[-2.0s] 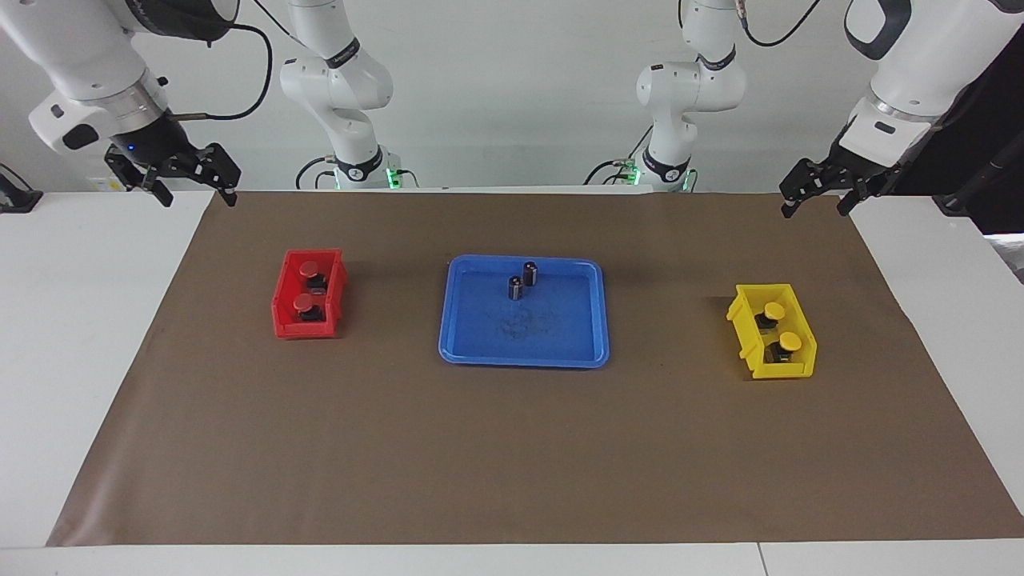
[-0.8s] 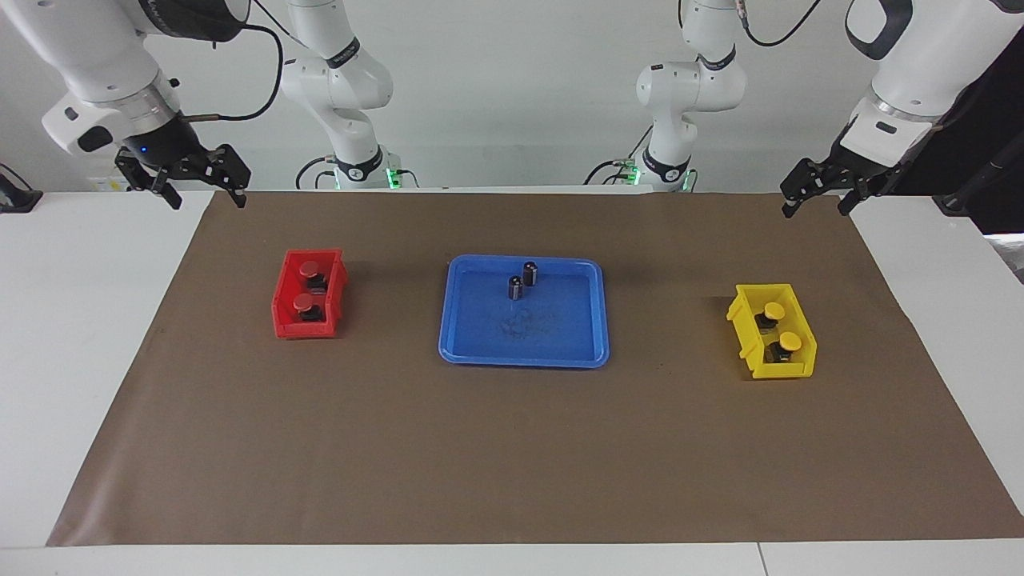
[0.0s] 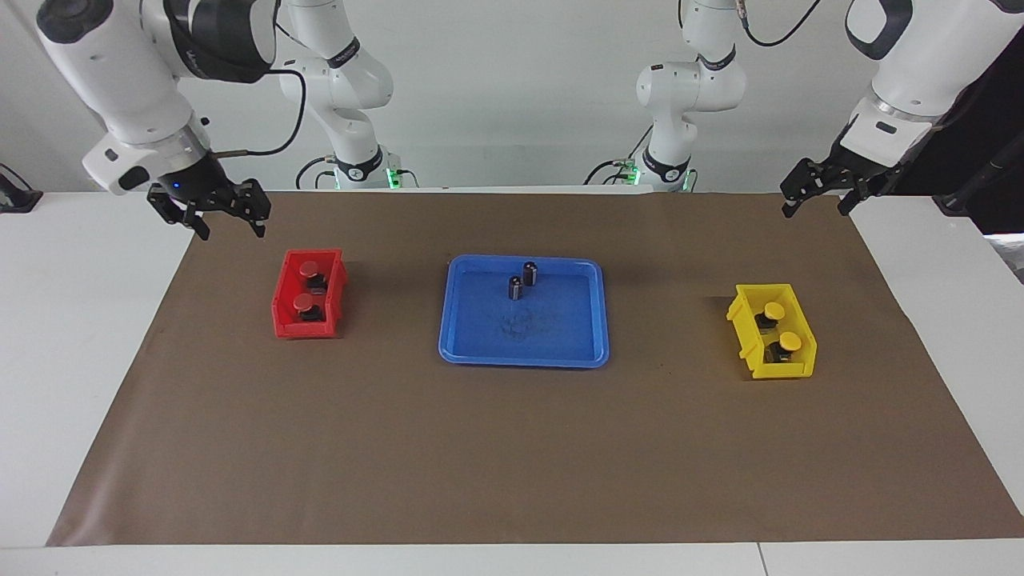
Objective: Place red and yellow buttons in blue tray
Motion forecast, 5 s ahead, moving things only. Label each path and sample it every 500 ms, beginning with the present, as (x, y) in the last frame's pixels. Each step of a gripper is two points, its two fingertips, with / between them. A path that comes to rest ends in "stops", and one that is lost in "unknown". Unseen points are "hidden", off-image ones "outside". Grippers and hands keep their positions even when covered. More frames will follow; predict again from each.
red push button: (307, 309) (307, 309) (307, 309) (307, 309) (307, 309) (307, 308) (304, 298) (334, 282) (477, 304) (511, 322) (514, 322)
robot's right gripper: (206, 234)/(258, 232) (255, 294)/(296, 292) (274, 307)/(309, 305) (287, 310)/(318, 308) (291, 309)/(321, 307) (295, 307)/(319, 306) (283, 294)/(304, 292) (324, 279)/(348, 278) (486, 302)/(507, 304) (502, 321)/(521, 323) (502, 320)/(526, 322)

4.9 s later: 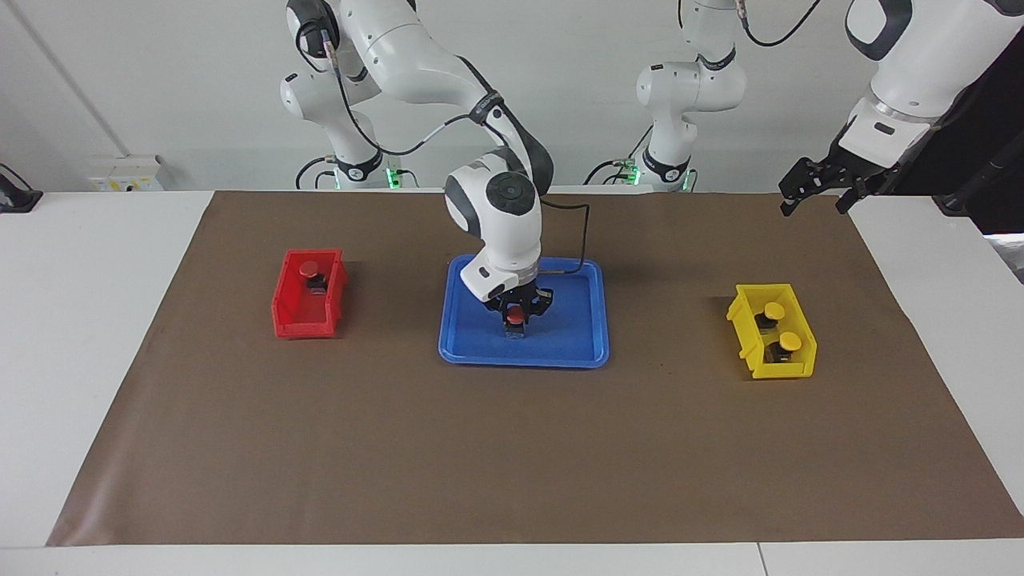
red push button: (314, 277) (314, 277) (314, 277) (314, 277) (314, 277) (314, 277) (314, 277) (314, 277) (323, 276) (347, 275) (371, 274)
yellow push button: (784, 347) (784, 347) (784, 347) (784, 347) (784, 347) (785, 346) (753, 331) (618, 316) (572, 314) (562, 314) (551, 315)
robot's left gripper: (788, 211)/(840, 208) (795, 226)/(846, 222) (786, 318)/(822, 316) (785, 343)/(817, 340) (779, 344)/(810, 341) (780, 344)/(800, 343) (801, 316)/(822, 314) (593, 303)/(613, 302) (558, 312)/(577, 311) (542, 313)/(564, 311) (646, 296)/(691, 287)
robot's right gripper: (505, 320)/(524, 322) (479, 318)/(519, 324) (335, 275)/(379, 276) (280, 256)/(316, 254) (287, 274)/(318, 272) (289, 278)/(318, 276) (293, 279)/(322, 277) (299, 280)/(321, 278) (299, 278)/(318, 276) (274, 263)/(295, 260) (353, 274)/(376, 273)

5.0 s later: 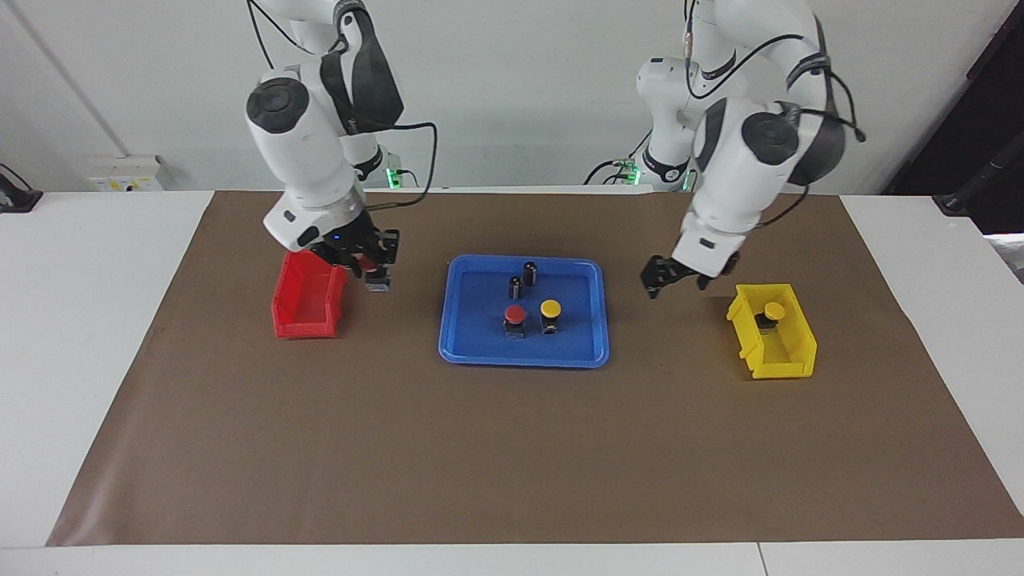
red push button: (373, 274) (414, 292) (455, 310) (474, 318) stops
yellow push button: (770, 317) (770, 317) (770, 317) (753, 313) (723, 307) (693, 300) (619, 304) (592, 310) (584, 318) stops
robot's left gripper: (660, 295)/(706, 286) (758, 297)/(798, 291) (768, 310)/(801, 307) (764, 315)/(795, 312) (763, 317)/(784, 315) (765, 288)/(786, 285) (611, 303)/(631, 301) (585, 308)/(604, 307) (574, 318)/(593, 318) (570, 316)/(611, 313) (642, 288)/(690, 287)
robot's right gripper: (364, 275)/(386, 274) (461, 313)/(481, 314) (462, 321)/(481, 322) (456, 325)/(487, 326) (383, 287)/(434, 293) (281, 219)/(336, 225) (169, 196)/(227, 196) stops

